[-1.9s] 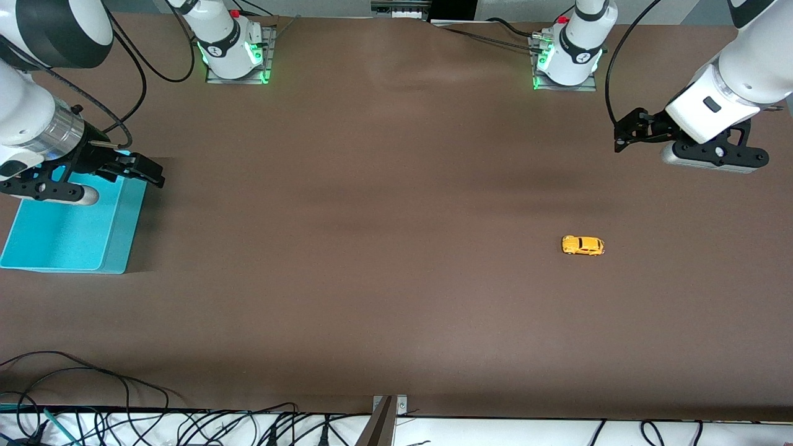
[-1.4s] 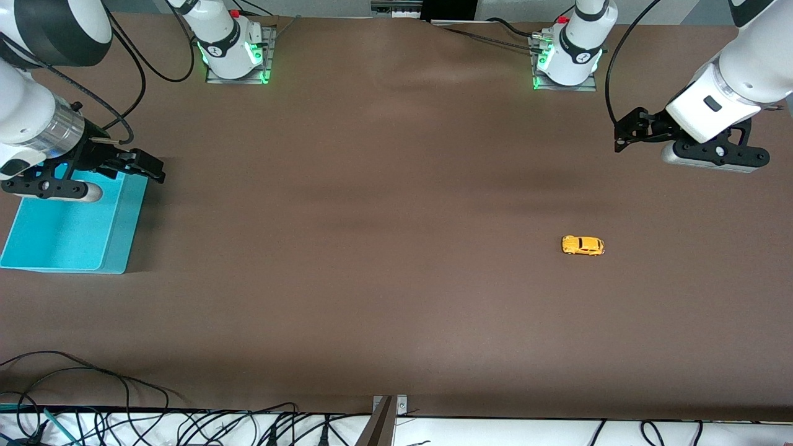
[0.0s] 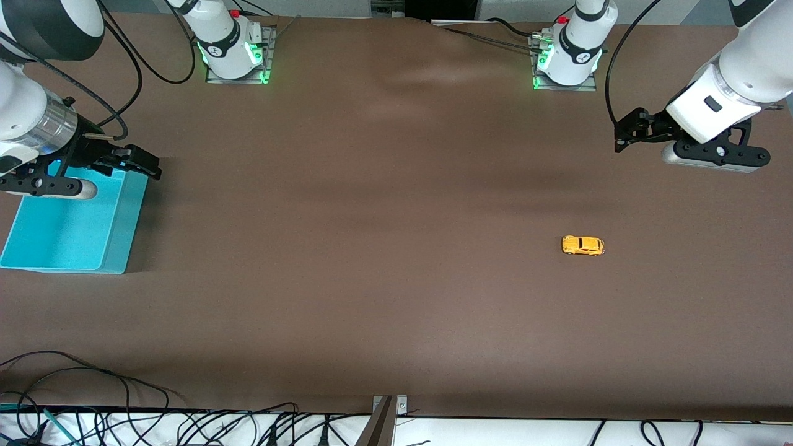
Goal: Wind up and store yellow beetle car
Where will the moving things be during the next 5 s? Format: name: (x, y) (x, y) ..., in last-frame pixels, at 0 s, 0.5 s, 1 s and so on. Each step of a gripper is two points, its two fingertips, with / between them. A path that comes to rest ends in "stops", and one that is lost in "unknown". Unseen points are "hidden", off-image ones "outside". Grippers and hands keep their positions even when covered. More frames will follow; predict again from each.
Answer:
robot's left gripper: (618, 147)/(666, 153) (618, 147)/(666, 153) (619, 147)/(667, 153) (634, 160)/(683, 164) (639, 162)/(688, 165) (638, 161)/(686, 164) (629, 165)/(675, 175) (616, 186)/(656, 204) (608, 207)/(637, 234) (595, 215)/(610, 248) (584, 229)/(591, 261)

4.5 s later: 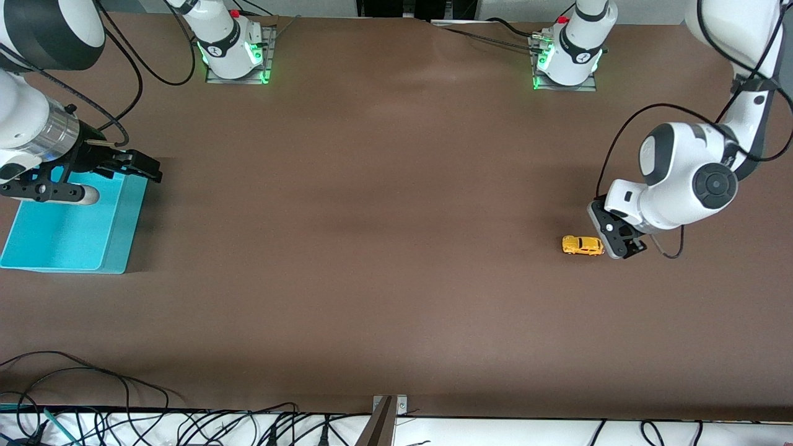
yellow beetle toy car: (582, 245) (582, 245) (582, 245) (584, 244) (586, 243) (594, 242) (621, 242) (646, 243) (656, 243) (650, 243) (601, 242)
robot's left gripper: (595, 214)/(612, 246) (585, 228)/(592, 260) (580, 224)/(586, 255) (581, 234)/(583, 249) (581, 234)/(583, 248) (590, 234)/(592, 248) (623, 235)/(625, 249) (648, 235)/(650, 250) (656, 236)/(658, 250) (658, 236)/(660, 251) (680, 222)/(683, 254)

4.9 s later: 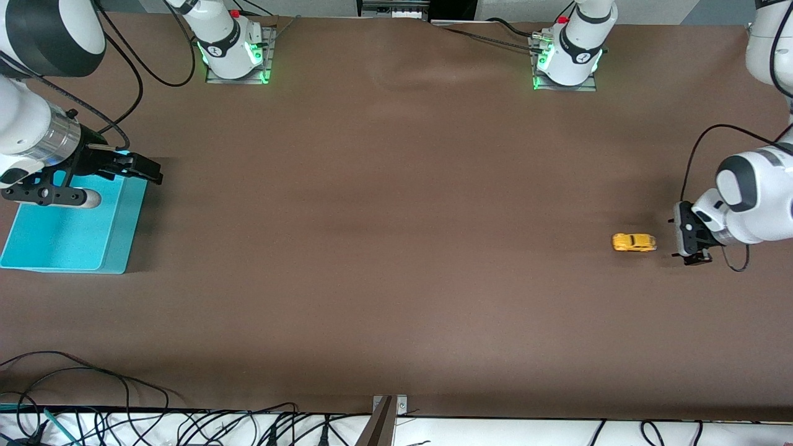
yellow beetle toy car: (634, 243) (516, 242) (312, 247) (181, 254) (159, 255) (159, 255) (159, 255) (159, 255) (159, 255) (159, 256) (149, 250)
robot's left gripper: (670, 224)/(674, 254) (695, 215)/(704, 250) (693, 203)/(705, 241) (671, 195)/(687, 233) (638, 180)/(667, 215) (629, 166)/(671, 194) (614, 153)/(662, 169) (632, 156)/(681, 167) (636, 158)/(686, 168) (642, 153)/(690, 161) (646, 154)/(695, 160)
robot's right gripper: (115, 176)/(158, 180) (115, 176)/(158, 179) (116, 176)/(159, 180) (115, 179)/(159, 179) (105, 200)/(146, 182) (114, 237)/(139, 204) (129, 259)/(146, 226) (138, 269)/(151, 237) (144, 269)/(157, 238) (149, 265)/(159, 243) (147, 260)/(154, 246)

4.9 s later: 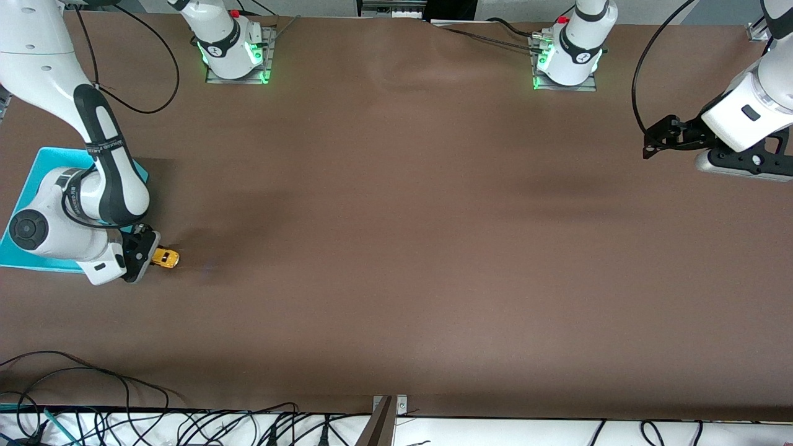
yellow beetle toy car: (159, 256) (125, 235) (84, 216) (77, 212) (88, 214) stops
robot's right gripper: (151, 261)/(158, 247) (127, 246)/(135, 230) (68, 218)/(78, 203) (68, 219)/(78, 205) (81, 219)/(90, 206) (86, 217)/(95, 205) (81, 223)/(95, 204) (48, 232)/(73, 203) (29, 196)/(69, 171) (53, 165)/(101, 157) (59, 163)/(106, 161)

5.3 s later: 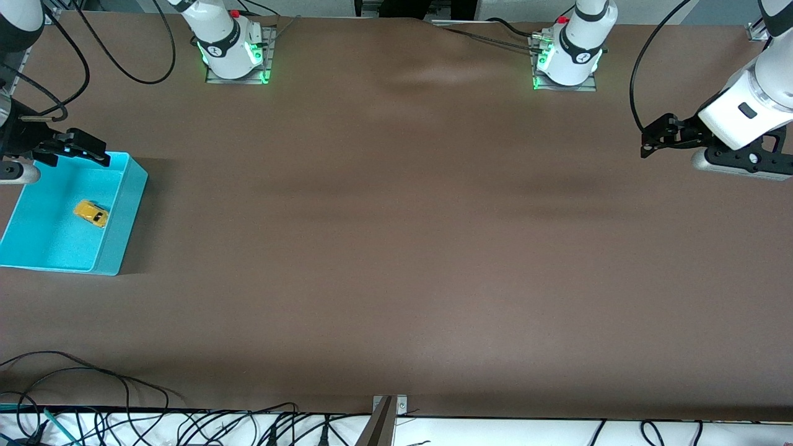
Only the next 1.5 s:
robot's right gripper: (59, 162)/(106, 162) (71, 162)/(119, 162) stops

